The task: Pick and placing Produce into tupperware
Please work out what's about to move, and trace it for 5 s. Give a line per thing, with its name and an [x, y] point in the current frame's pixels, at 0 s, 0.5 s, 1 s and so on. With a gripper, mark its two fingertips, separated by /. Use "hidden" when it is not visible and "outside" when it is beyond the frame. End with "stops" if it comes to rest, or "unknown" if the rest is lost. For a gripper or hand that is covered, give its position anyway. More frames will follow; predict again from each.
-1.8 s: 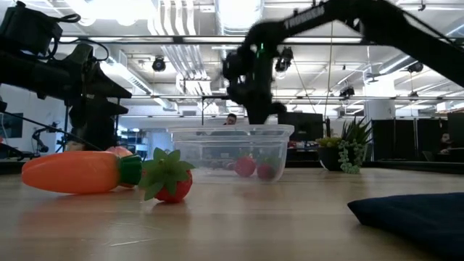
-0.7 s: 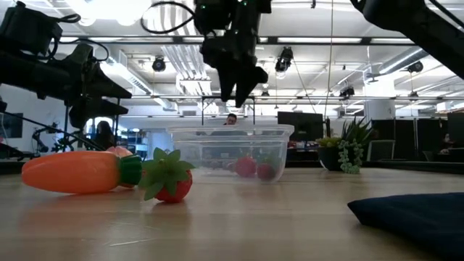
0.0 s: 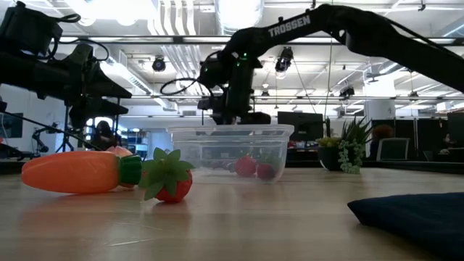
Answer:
robot's right gripper: [224, 147]/[238, 149] [225, 162]/[239, 163] [229, 162]/[239, 163] [223, 159]/[239, 161] [224, 156]/[240, 160] [227, 160]/[242, 161] [228, 160]/[241, 162] [221, 146]/[231, 150] [216, 132]/[227, 135] [232, 144]/[245, 147] [225, 160]/[246, 164]

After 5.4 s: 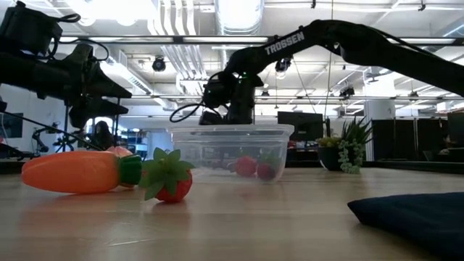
robot's right gripper: [222, 159]/[244, 164] [216, 160]/[237, 166] [226, 165]/[240, 167] [223, 163]/[236, 165] [222, 163]/[234, 165] [221, 163]/[227, 164] [223, 161]/[229, 162] [231, 153]/[244, 155] [226, 157]/[240, 159] [228, 163]/[242, 164] [227, 165]/[242, 167]

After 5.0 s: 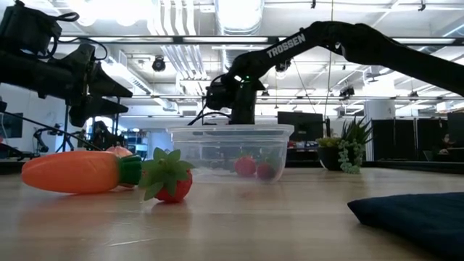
toy strawberry with green leaves: [167, 177] [167, 177] [167, 177] [167, 177] [167, 177] [167, 177] [167, 177] [167, 177] [173, 178] [177, 179] [180, 165]
dark red cherry: [228, 165] [228, 165] [217, 144] [207, 123] hidden hidden hidden hidden hidden hidden hidden
robot's right gripper: [227, 165]/[242, 167] [227, 166]/[237, 167] [228, 162]/[236, 163] [207, 125]/[217, 127] [219, 123]/[234, 124] [190, 112]/[225, 120] [147, 105]/[201, 125] [150, 153]/[217, 167] [148, 176]/[215, 189] [156, 181]/[207, 191] [162, 182]/[198, 189]

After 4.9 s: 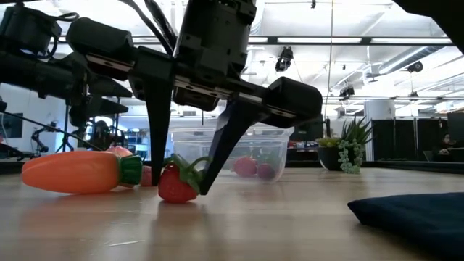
toy strawberry with green leaves: [181, 180] [176, 123] [210, 123] [216, 154] [216, 165] stops
robot's right gripper: [164, 185]/[203, 192] [155, 123]/[182, 131] [207, 121]/[226, 123] [201, 124]/[233, 127] [212, 123]/[233, 125] [227, 129]/[234, 129] [229, 148]/[232, 146] [230, 161]/[234, 159] [223, 162]/[227, 159] [224, 169]/[228, 166] [225, 168]/[228, 167]

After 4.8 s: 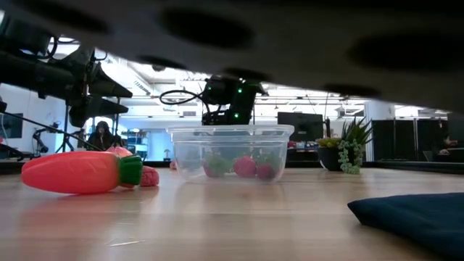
dark red cherry: hidden hidden [221, 128] [213, 115] [213, 133] [204, 160] [196, 168] stops
robot's right gripper: [224, 169]/[228, 167] [226, 167]/[228, 165] [218, 126]/[221, 127] [208, 107]/[212, 109] [209, 121]/[217, 123] [210, 124]/[231, 127] [203, 124]/[215, 127] [218, 148]/[225, 148] [214, 153]/[220, 152] [212, 163]/[219, 162] [211, 161]/[219, 161]

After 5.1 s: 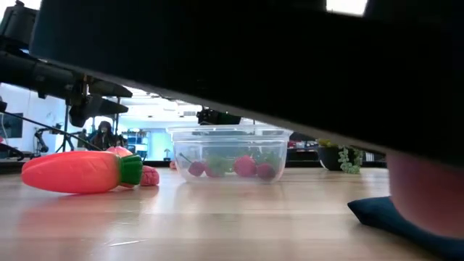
dark red cherry: hidden hidden hidden hidden [216, 150] [222, 95] [231, 133] [234, 157] [236, 166] stops
robot's right gripper: [211, 161]/[218, 161] [210, 163]/[218, 164] [210, 163]/[216, 164] [211, 163]/[216, 164] [208, 141]/[213, 142] [219, 95]/[225, 99] [231, 136]/[240, 137] [205, 125]/[224, 129] [178, 106]/[195, 117] outside outside

